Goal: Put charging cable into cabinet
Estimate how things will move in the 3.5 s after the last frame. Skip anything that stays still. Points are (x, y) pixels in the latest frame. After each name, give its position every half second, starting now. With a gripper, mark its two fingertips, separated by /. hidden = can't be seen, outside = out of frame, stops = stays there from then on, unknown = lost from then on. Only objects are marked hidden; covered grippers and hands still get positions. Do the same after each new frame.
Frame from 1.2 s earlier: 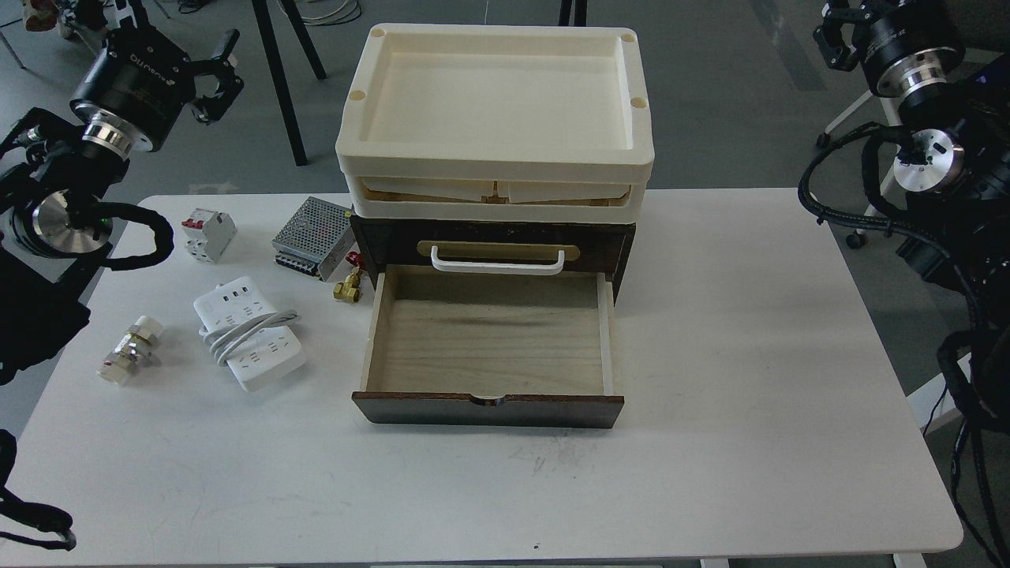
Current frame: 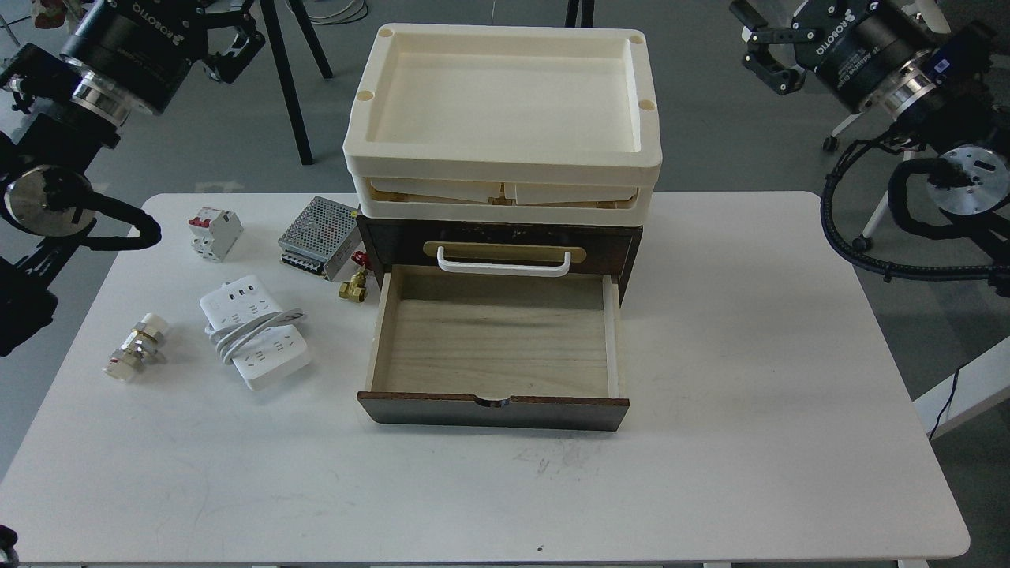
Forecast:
white power strip with coiled cable: (256, 333) (256, 333) (256, 333) (265, 324) (324, 303) (441, 305) (454, 339) (489, 361)
robot's left gripper: outside (362, 240)/(321, 229) (285, 323)/(250, 296) (254, 326)/(254, 326) (286, 264)/(286, 264) (439, 280)/(439, 280) (434, 313)/(428, 312) (417, 275)/(383, 276)
robot's right gripper: outside/(745, 4) outside/(931, 41) outside/(949, 72) outside/(943, 101) outside/(946, 125) outside/(963, 132) outside/(961, 140) outside/(969, 132)

